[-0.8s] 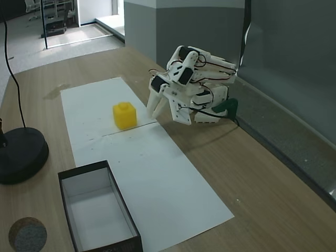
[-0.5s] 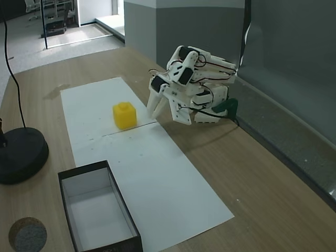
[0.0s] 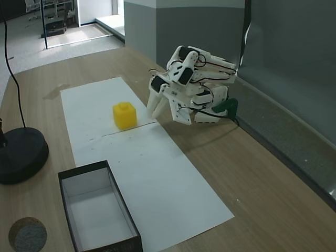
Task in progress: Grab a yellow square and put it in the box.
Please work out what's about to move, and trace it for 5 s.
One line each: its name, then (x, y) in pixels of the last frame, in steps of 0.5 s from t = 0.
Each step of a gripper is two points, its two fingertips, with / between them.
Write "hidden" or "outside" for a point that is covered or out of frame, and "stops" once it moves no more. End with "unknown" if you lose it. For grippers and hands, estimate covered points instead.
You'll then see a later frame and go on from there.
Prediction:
yellow cube block: (125, 116) (125, 116) (125, 116) (123, 116) (123, 117) (115, 109) (104, 83) (92, 110) (87, 155) (90, 179) (87, 205)
gripper: (151, 119)/(151, 118) (133, 103)/(115, 86) (134, 81)/(112, 63) (133, 107)/(105, 108) (134, 115)/(107, 119) (130, 116)/(117, 117) (100, 75)/(85, 68) (82, 126)/(65, 121) (95, 164)/(79, 164) (98, 158)/(70, 160) (93, 59)/(92, 59)

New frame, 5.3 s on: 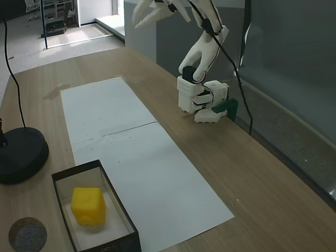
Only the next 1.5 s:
gripper: (134, 27)/(134, 26) (150, 42)/(150, 42) (129, 91)/(129, 90) (146, 117)/(145, 117)

